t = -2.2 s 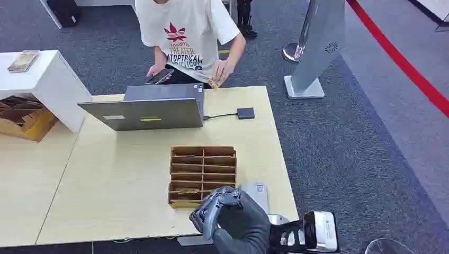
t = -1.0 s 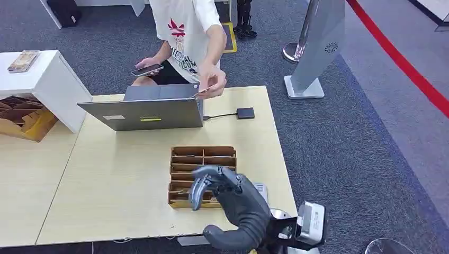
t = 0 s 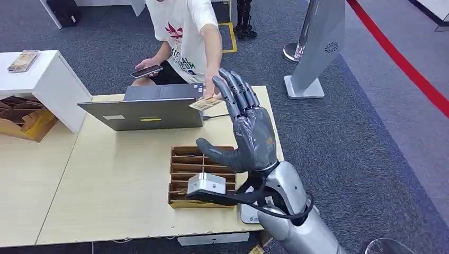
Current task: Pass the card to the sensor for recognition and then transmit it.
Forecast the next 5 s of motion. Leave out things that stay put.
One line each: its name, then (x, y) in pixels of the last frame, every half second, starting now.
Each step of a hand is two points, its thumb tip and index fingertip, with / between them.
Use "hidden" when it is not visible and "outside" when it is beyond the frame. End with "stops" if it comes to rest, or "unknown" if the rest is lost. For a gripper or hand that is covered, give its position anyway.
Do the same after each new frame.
yellow printed card: (208, 102) (210, 107) (212, 111) (213, 118) (211, 127) (221, 151) (239, 177) (272, 194) (266, 199) (261, 199) (259, 199)
black smartphone: (147, 72) (148, 72) (149, 73) (151, 74) (153, 74) (157, 76) (160, 77) (157, 76) (163, 78) (157, 77) (157, 77)
robot hand: (197, 141)/(214, 79) (201, 134)/(210, 92) (206, 127)/(207, 104) (209, 125)/(208, 114) (210, 130)/(215, 118) (223, 150)/(230, 139) (244, 173)/(254, 163) (277, 192)/(287, 184) (268, 197)/(279, 189) (264, 197)/(273, 188) (261, 197)/(270, 189)
human hand on the left: (135, 68)/(143, 76) (137, 69)/(144, 77) (138, 70)/(146, 77) (139, 71)/(147, 78) (140, 71)/(148, 79) (145, 74)/(153, 81) (148, 75)/(157, 82) (145, 74)/(153, 81) (150, 76)/(159, 83) (145, 75)/(153, 82) (144, 75)/(153, 82)
human hand on the right: (207, 97)/(214, 98) (210, 99)/(217, 101) (213, 101)/(220, 103) (206, 97)/(211, 100) (184, 82)/(181, 89) (177, 79)/(176, 88) (175, 79)/(176, 90) (173, 80)/(174, 90) (176, 81)/(178, 92) (191, 84)/(196, 95) (198, 86)/(204, 98)

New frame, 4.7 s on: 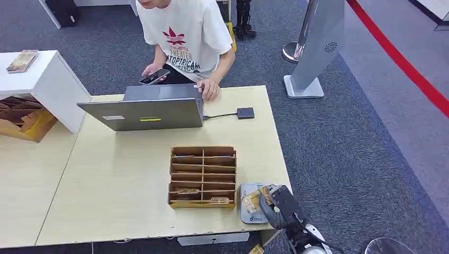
human hand on the right: (197, 86)/(203, 97) (198, 87)/(204, 99) (199, 89)/(205, 101) (200, 90)/(205, 102) (198, 91)/(204, 102) (166, 89)/(170, 100) (146, 87)/(147, 98) (158, 88)/(160, 98) (190, 90)/(194, 99) (208, 91)/(213, 99) (206, 94)/(212, 102)

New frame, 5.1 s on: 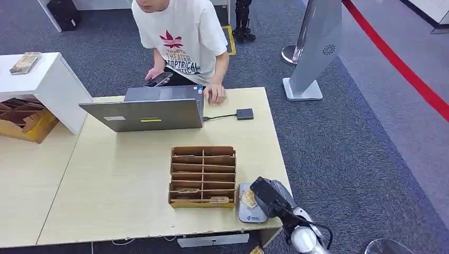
yellow printed card: (255, 196) (261, 172) (294, 148) (274, 125) (260, 93) (260, 80) (230, 96) (218, 93) (215, 94) (217, 97) (215, 101)
robot hand: (257, 192)/(266, 184) (263, 172)/(274, 164) (300, 148)/(316, 146) (280, 125)/(297, 122) (263, 91)/(275, 82) (266, 77)/(278, 63) (248, 93)/(267, 61) (224, 131)/(250, 88) (222, 148)/(236, 121) (225, 152)/(224, 145) (217, 160)/(218, 147)
human hand on the right: (206, 95)/(212, 103) (206, 95)/(211, 102) (206, 95)/(211, 102) (211, 89)/(219, 95) (223, 82)/(234, 90) (242, 83)/(253, 80) (226, 92)/(231, 97) (217, 88)/(222, 94) (214, 86)/(219, 92) (213, 89)/(219, 94) (213, 92)/(218, 99)

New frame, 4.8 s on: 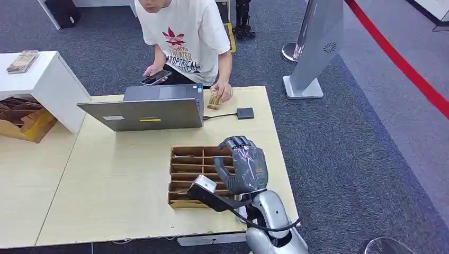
tan printed card: (220, 157) (220, 157) (220, 157) (220, 157) (220, 157) (220, 157) (220, 157) (223, 156) (226, 156) (224, 138) (276, 109)
black smartphone: (156, 77) (157, 78) (158, 79) (159, 78) (160, 78) (165, 80) (161, 79) (163, 79) (164, 79) (161, 79) (156, 77)
robot hand: (217, 159)/(219, 147) (216, 162)/(217, 149) (214, 166)/(216, 150) (215, 165)/(216, 149) (215, 162)/(217, 147) (216, 161)/(217, 147) (218, 160)/(218, 150) (218, 158)/(219, 151) (219, 156)/(220, 151) (217, 136)/(222, 131) (277, 111)/(282, 109)
human hand on the left: (144, 75)/(152, 82) (145, 76)/(153, 83) (146, 77)/(154, 84) (146, 76)/(154, 84) (147, 76)/(156, 83) (153, 78)/(161, 85) (148, 77)/(157, 84) (150, 77)/(158, 84) (152, 77)/(160, 84) (149, 76)/(157, 83) (144, 74)/(152, 82)

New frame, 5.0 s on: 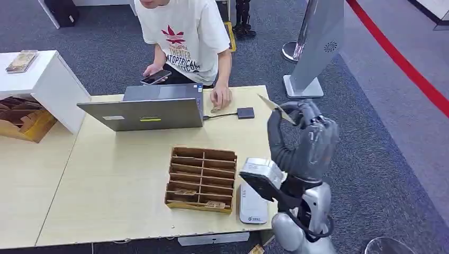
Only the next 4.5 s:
tan printed card: (276, 109) (271, 96) (265, 82) (260, 69) (243, 77) (224, 96) (219, 100) stops
black smartphone: (156, 77) (154, 76) (152, 75) (150, 74) (148, 73) (152, 74) (159, 76) (161, 78) (160, 78) (166, 79)
robot hand: (277, 111)/(282, 109) (270, 97)/(275, 94) (264, 84)/(268, 79) (257, 70)/(261, 65) (231, 86)/(235, 62) (192, 141)/(187, 94) (194, 188)/(155, 146) (263, 209)/(177, 169) (295, 211)/(193, 157) (311, 215)/(207, 151)
human hand on the left: (144, 74)/(152, 82) (141, 73)/(150, 81) (139, 72)/(148, 80) (137, 70)/(146, 79) (136, 69)/(144, 78) (140, 70)/(149, 79) (146, 74)/(155, 81) (149, 77)/(157, 83) (148, 76)/(156, 83) (153, 77)/(162, 84)
human hand on the right: (213, 100)/(219, 107) (225, 87)/(228, 98) (238, 74)/(237, 88) (251, 61)/(246, 79) (233, 76)/(244, 79) (218, 91)/(224, 95) (213, 92)/(219, 98) stops

